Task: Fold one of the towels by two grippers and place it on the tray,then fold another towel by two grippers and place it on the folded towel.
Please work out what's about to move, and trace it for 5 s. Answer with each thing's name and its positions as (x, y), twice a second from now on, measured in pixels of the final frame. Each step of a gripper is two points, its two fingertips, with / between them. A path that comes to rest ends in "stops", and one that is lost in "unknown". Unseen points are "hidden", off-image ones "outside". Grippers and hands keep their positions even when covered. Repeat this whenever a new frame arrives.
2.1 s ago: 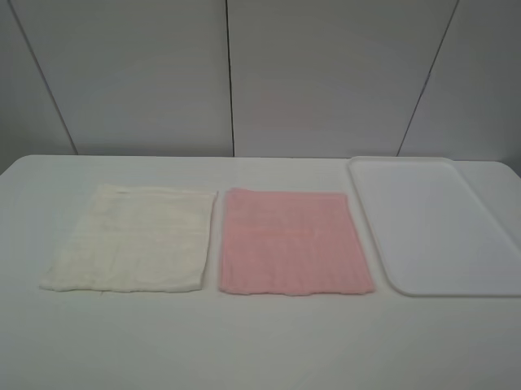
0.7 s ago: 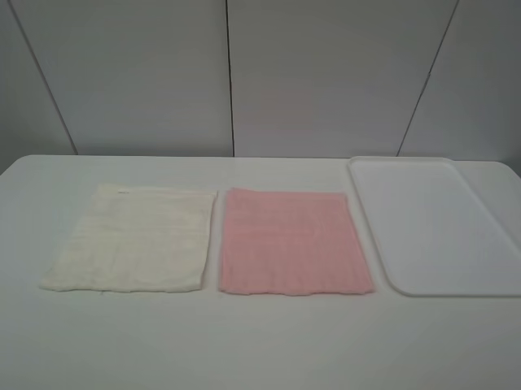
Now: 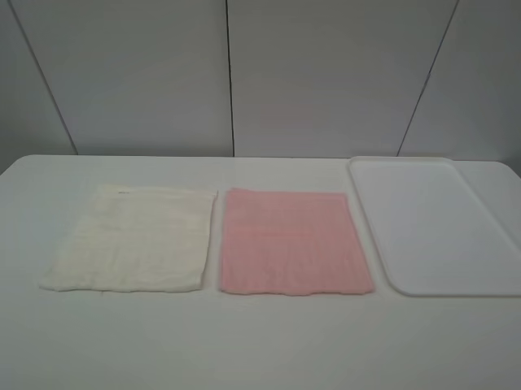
left gripper: outside outside (128, 214)/(117, 155) (162, 262)/(161, 206) (189, 290)/(194, 236) (202, 299)/(210, 244) (204, 297)/(211, 242) (204, 297)/(211, 242) (204, 297)/(211, 242) (205, 301)/(213, 247) (209, 319)/(224, 266)
right gripper: outside outside (391, 250)/(403, 176) (362, 303)/(365, 237) (358, 329)/(357, 271) (365, 325)/(364, 270) (360, 318)/(364, 267) (352, 322)/(359, 270) (350, 298)/(354, 278) (351, 290)/(353, 284) (351, 290)/(353, 284)

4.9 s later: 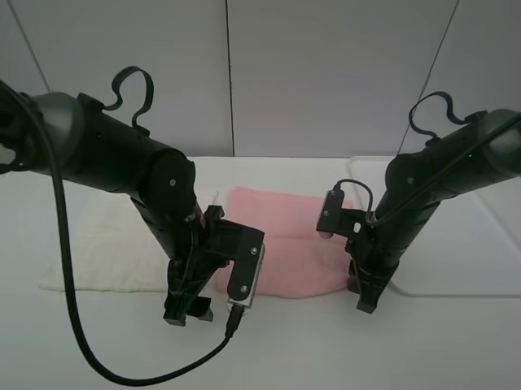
left gripper: (208, 320)/(223, 266) (214, 316)/(229, 266) (215, 304)/(226, 258) (212, 304)/(225, 262) (214, 303)/(227, 263) (215, 303)/(228, 263) (219, 304)/(230, 265) (222, 307)/(233, 271) (221, 306)/(233, 270) (223, 300)/(232, 273) (227, 289)/(230, 279)

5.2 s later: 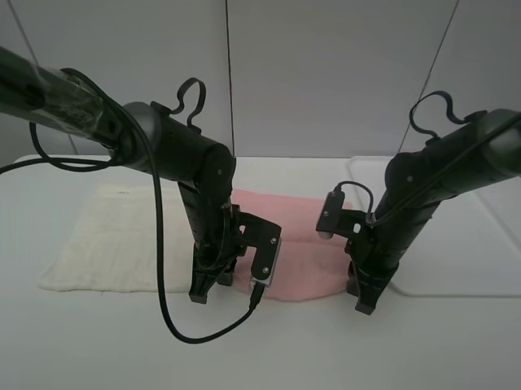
left gripper: (228, 285)/(230, 280) (220, 282)/(222, 278) (217, 269)/(219, 264) (219, 260)/(221, 255) (225, 253)/(227, 248) (240, 224)/(241, 219) (241, 217)/(243, 209) (243, 221)/(247, 203) (247, 219)/(248, 197) (243, 189)/(216, 171) (229, 182)/(185, 166)
right gripper: (350, 292)/(352, 286) (357, 291)/(359, 286) (366, 277)/(368, 271) (373, 272)/(374, 266) (374, 268)/(375, 262) (357, 251)/(359, 246) (350, 239)/(351, 234) (350, 242)/(352, 232) (346, 242)/(355, 222) (340, 224)/(372, 213) (332, 215)/(386, 213)

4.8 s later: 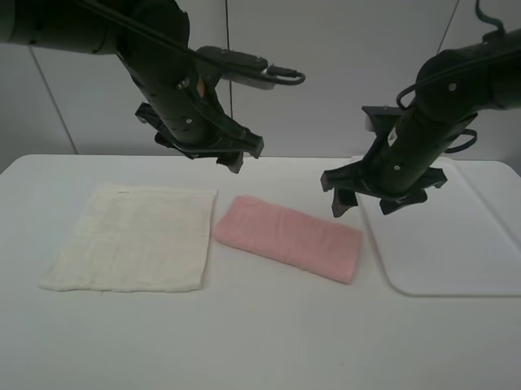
left gripper: (236, 172)/(192, 158) (221, 192)/(178, 175) (211, 197)/(163, 173) (210, 198)/(168, 174) (210, 199)/(174, 175) (210, 199)/(176, 178) (216, 197)/(166, 186) (224, 204)/(179, 195) (232, 215)/(189, 204) (232, 222)/(190, 209) (229, 228)/(187, 214)
right gripper: (336, 217)/(385, 214) (328, 213)/(387, 211) (327, 213)/(387, 211) (329, 215)/(388, 213) (330, 217)/(390, 215) (331, 219)/(391, 219) (327, 222)/(389, 231) (325, 234)/(385, 242) stops

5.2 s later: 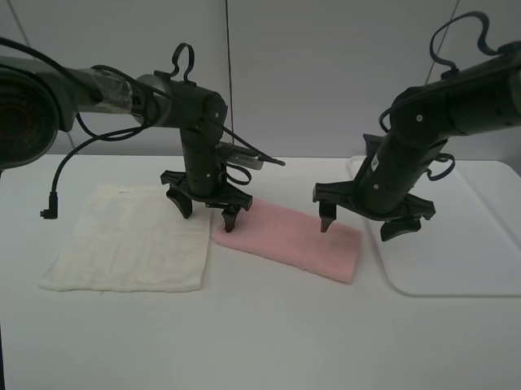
pink towel: (289, 240) (289, 240) (289, 240) (289, 240) (289, 240) (289, 240) (288, 240) (286, 240) (285, 238) (286, 233) (282, 230)
left gripper: (229, 232)/(187, 218) (229, 232)/(187, 218) (229, 232)/(187, 218) (229, 232)/(187, 218) (229, 232)/(187, 218) (229, 232)/(187, 218) (229, 232)/(187, 218) (228, 233)/(186, 219) (230, 234)/(187, 220) (234, 236)/(191, 224) (238, 237)/(195, 227)
right gripper: (323, 232)/(383, 241) (318, 231)/(376, 245) (314, 256)/(372, 270) (313, 255)/(370, 270) (305, 248)/(362, 267) (299, 245)/(355, 268) (299, 250)/(354, 275) (311, 259)/(350, 272) (323, 262)/(346, 264) (331, 246)/(348, 245) (319, 233)/(337, 232)

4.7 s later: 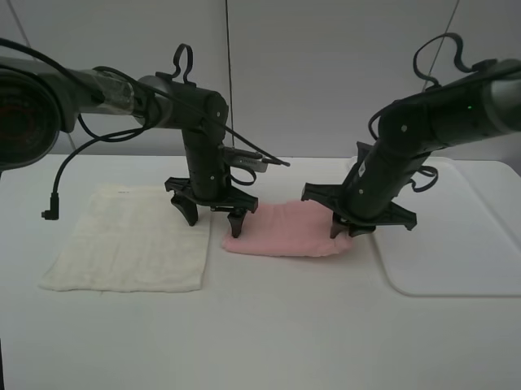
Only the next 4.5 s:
pink towel: (287, 230) (279, 230) (271, 231) (261, 230) (259, 229) (259, 229) (260, 230) (261, 231) stops
left gripper: (236, 237)/(193, 226) (240, 237)/(197, 227) (244, 237)/(200, 228) (249, 231)/(204, 218) (238, 226)/(194, 209) (224, 226)/(183, 204) (222, 230)/(183, 206) (225, 232)/(186, 209) (228, 233)/(189, 211) (231, 235)/(192, 214)
right gripper: (333, 237)/(351, 236) (311, 231)/(329, 231) (290, 225)/(307, 225) (279, 223)/(298, 224) (278, 223)/(297, 224) (278, 223)/(297, 224) (279, 223)/(298, 225) (274, 224)/(292, 226) (267, 226)/(285, 227) (260, 227)/(278, 228)

